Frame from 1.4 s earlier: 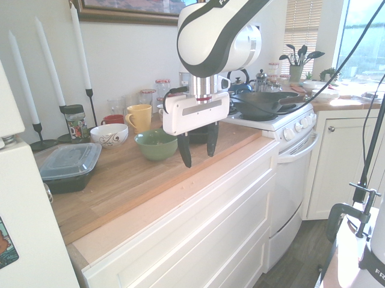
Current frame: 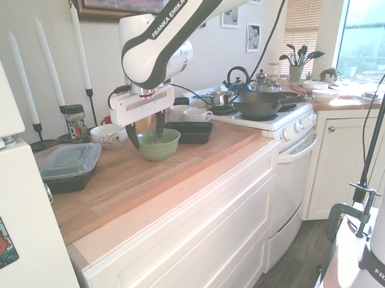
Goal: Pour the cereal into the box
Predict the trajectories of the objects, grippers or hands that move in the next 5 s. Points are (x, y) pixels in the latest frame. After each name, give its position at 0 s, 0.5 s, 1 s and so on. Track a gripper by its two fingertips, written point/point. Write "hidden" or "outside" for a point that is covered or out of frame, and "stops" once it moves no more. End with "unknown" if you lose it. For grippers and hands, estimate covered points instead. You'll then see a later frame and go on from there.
green bowl: (158, 145) (158, 145) (158, 145) (158, 145) (161, 143) (162, 143) (160, 134) (164, 119) (168, 111) (172, 113) (175, 112)
robot gripper: (138, 148)/(159, 138) (138, 153)/(159, 143) (139, 159)/(158, 148) (144, 163)/(157, 154) (146, 157)/(153, 149) (145, 152)/(152, 145) (141, 139)/(149, 133) (146, 120)/(155, 115) (151, 107)/(161, 105) (158, 106)/(167, 105) (164, 102)/(171, 104)

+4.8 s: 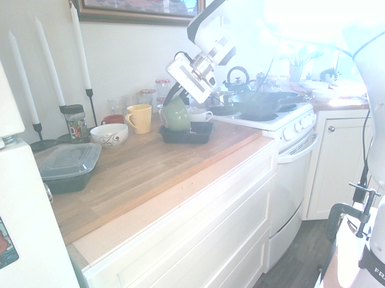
green bowl: (175, 114) (176, 110) (176, 106) (175, 106) (174, 106) (170, 111) (167, 119) (166, 129) (160, 141) (155, 144) (152, 145)
robot gripper: (163, 105)/(171, 106) (165, 99)/(172, 102) (166, 92)/(173, 97) (164, 94)/(171, 98) (161, 98)/(169, 100) (155, 110)/(162, 107) (152, 125)/(158, 118) (151, 138)/(158, 131) (146, 152)/(153, 144) (143, 158)/(149, 150) (134, 158)/(145, 148)

